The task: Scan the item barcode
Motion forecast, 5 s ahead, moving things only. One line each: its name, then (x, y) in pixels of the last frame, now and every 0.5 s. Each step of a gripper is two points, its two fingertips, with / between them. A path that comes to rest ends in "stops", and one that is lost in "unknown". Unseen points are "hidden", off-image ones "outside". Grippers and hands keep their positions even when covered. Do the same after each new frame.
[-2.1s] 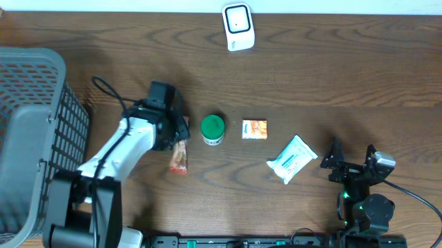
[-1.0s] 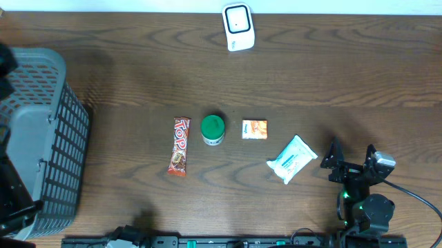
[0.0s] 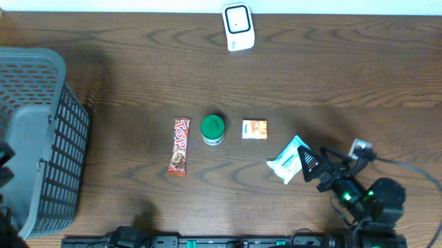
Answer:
green-lidded white jar: (213, 130) (213, 130) (213, 130) (213, 130) (213, 130) (213, 130) (213, 130) (213, 130) (214, 130) (220, 131) (225, 133)
robot's right gripper: (300, 147)/(320, 147) (237, 112)/(273, 107) (176, 120)/(211, 118) (204, 114)/(237, 124) (198, 123)/(229, 133) (194, 135)/(225, 144) (194, 136)/(224, 147) (196, 133)/(225, 143) (195, 129)/(225, 139) (203, 130)/(222, 136) (198, 141)/(217, 146)

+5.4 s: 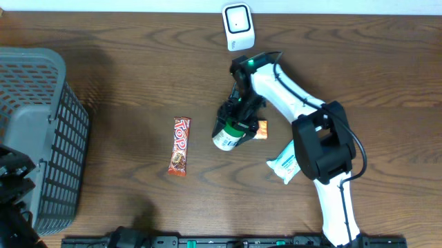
green-lidded white jar: (230, 134) (236, 126) (240, 121) hidden hidden hidden hidden hidden hidden (419, 94) hidden
robot's left gripper: outside outside outside outside outside outside outside outside outside stops
robot's right gripper: (215, 136)/(234, 144) (226, 139)/(245, 145) (225, 82)/(242, 86) (245, 8)/(268, 8) (233, 1)/(254, 1) (231, 4)/(252, 2) (231, 15)/(251, 12) (267, 19)/(291, 17) (372, 65)/(396, 74) (429, 105)/outside outside

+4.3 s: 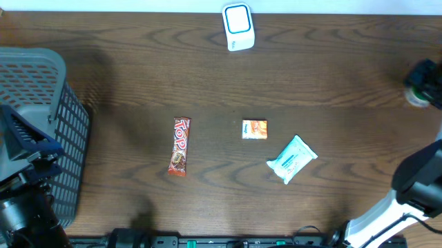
light teal wipes packet: (292, 159) (292, 159) (292, 159) (292, 159) (292, 159) (292, 159) (292, 159) (284, 158) (243, 152) (209, 150) (201, 162)
robot's left gripper: outside/(0, 111) outside/(1, 110) outside/(2, 111) outside/(1, 110) outside/(0, 110) outside/(1, 110) outside outside stops
robot's right gripper: (416, 86)/(436, 101) (440, 131)/outside outside outside (304, 109)/(342, 113) (270, 164)/(304, 157) (265, 166)/(296, 157) (274, 172)/(294, 164) (277, 168)/(277, 168) (204, 146)/(204, 146) (216, 160)/(223, 160)

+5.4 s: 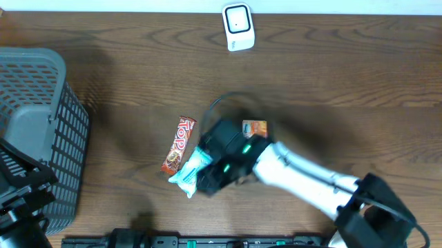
light teal wipes packet: (194, 172) (194, 171) (195, 169) (195, 167) hidden (193, 174) (195, 174) (204, 169) (189, 143) (206, 149) (216, 163)
robot's right gripper: (198, 191)/(218, 177) (186, 198)/(208, 170) (183, 197)/(199, 168) (188, 182)/(188, 181) (169, 182)/(169, 182) (167, 186)/(191, 158) (174, 199)/(190, 176) (196, 180)/(196, 180) (182, 147)/(182, 147) (202, 149)/(202, 149) (216, 161)/(216, 161)

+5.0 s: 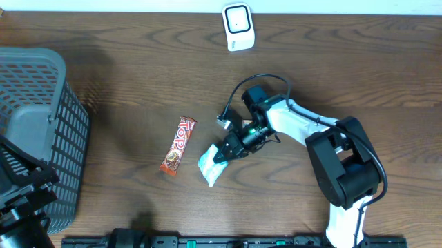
light teal wipes packet: (216, 163) (213, 167) (214, 168) (215, 170) (224, 167) (227, 166) (229, 167) (231, 167) (231, 166) (233, 168) (235, 173)
robot's right gripper: (216, 161)/(216, 161) (237, 161)/(249, 160) (209, 150)/(209, 150) (218, 171)/(218, 171) (234, 148)/(234, 148) (236, 155)/(236, 155) (240, 160)/(240, 160) (242, 161)/(242, 161) (236, 143)/(236, 143) (244, 143)/(244, 143) (237, 167)/(257, 162)

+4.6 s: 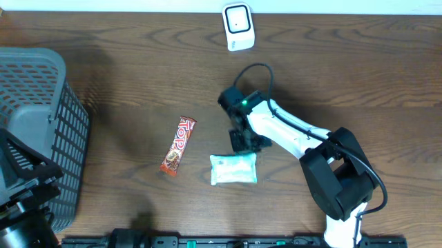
light teal wipes packet: (233, 169) (235, 174) (235, 174) (235, 175) (235, 175) (233, 173) (230, 170) (235, 157) (258, 108) (266, 66) (272, 33)
robot's right gripper: (250, 153)/(250, 153) (230, 167)/(259, 158) (241, 179)/(262, 163) (237, 179)/(257, 161) (246, 183)/(247, 183) (234, 168)/(235, 168) (238, 176)/(238, 175) (250, 171)/(250, 170) (280, 118)/(280, 118) (269, 45)/(270, 45) (280, 38)/(280, 38)

